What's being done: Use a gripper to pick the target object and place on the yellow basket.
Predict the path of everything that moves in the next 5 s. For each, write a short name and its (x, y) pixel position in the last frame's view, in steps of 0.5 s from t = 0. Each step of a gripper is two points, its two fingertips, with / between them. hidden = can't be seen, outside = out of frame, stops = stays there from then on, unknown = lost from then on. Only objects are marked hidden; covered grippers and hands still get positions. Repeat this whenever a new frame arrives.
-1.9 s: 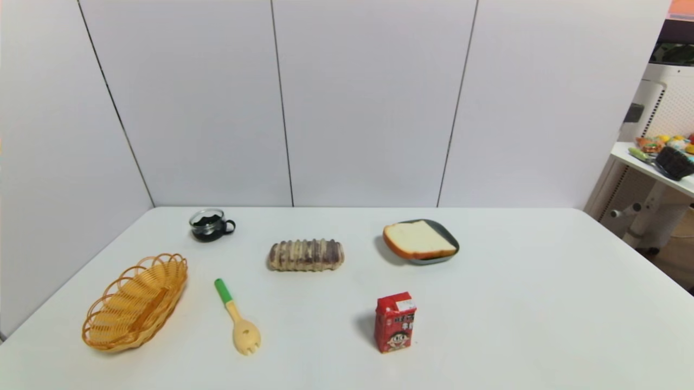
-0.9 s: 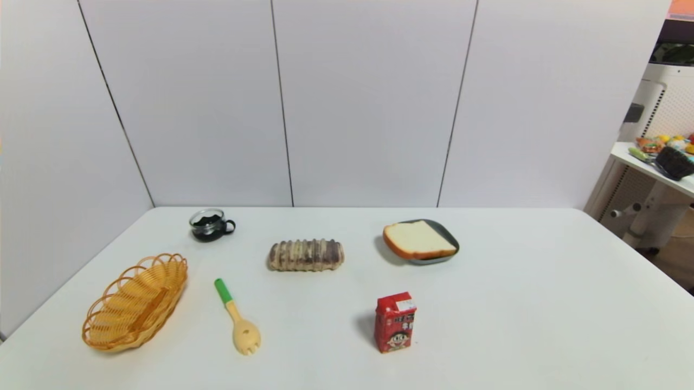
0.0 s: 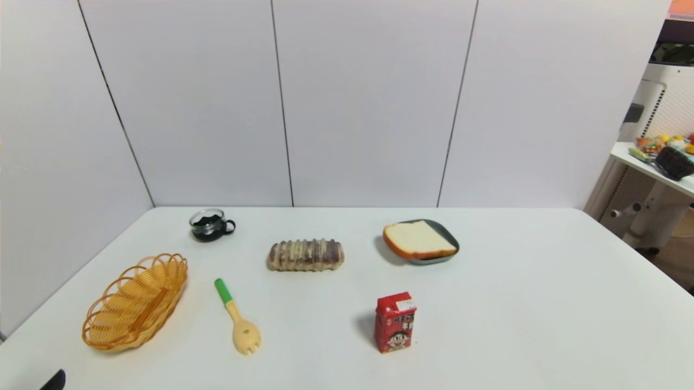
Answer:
robot's left gripper: outside/(40, 362) (4, 155)/(80, 198) (227, 106)/(280, 147) (345, 137)/(397, 161) (372, 174)/(419, 175) (379, 212)/(419, 203) (374, 232)/(411, 223) (379, 230)/(415, 222) (385, 237)/(420, 231) (386, 239)/(421, 233) (395, 234)/(413, 231)

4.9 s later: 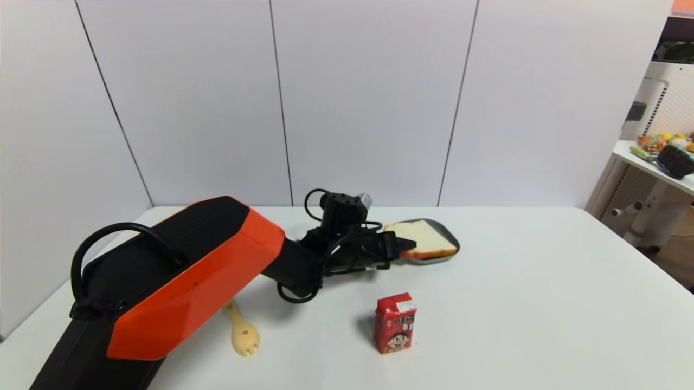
slice of white bread: (420, 239) (420, 235) (420, 230) (418, 214) (380, 158) (231, 120) (164, 209) (140, 258) (136, 256) (132, 258) (128, 264)
robot's left gripper: (391, 237)/(415, 233) (402, 231)/(406, 230) (403, 225)/(407, 225) (403, 210)/(407, 209) (366, 148)/(371, 148) (200, 110)/(205, 110) (122, 205)/(128, 205) (103, 268)/(110, 266) (100, 263)/(106, 259) (95, 262)/(101, 257) (91, 271)/(99, 264)

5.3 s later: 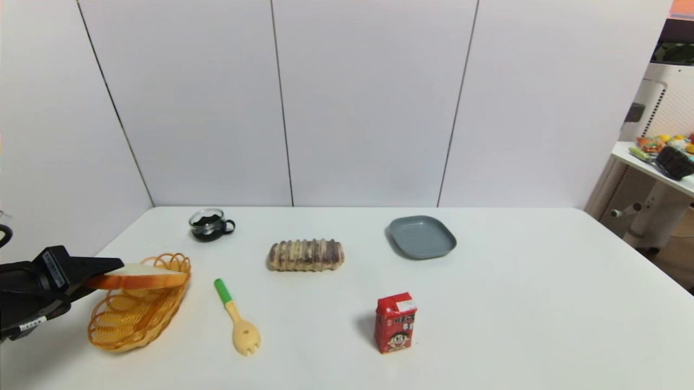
slice of white bread: (132, 276) (127, 276) (118, 287) (107, 303) stops
robot's left gripper: (83, 280)/(109, 257) (74, 279)/(114, 244) (60, 258)/(104, 220) (47, 228)/(93, 189) (37, 191)/(97, 172) outside/(59, 212) outside/(42, 374) outside outside stops

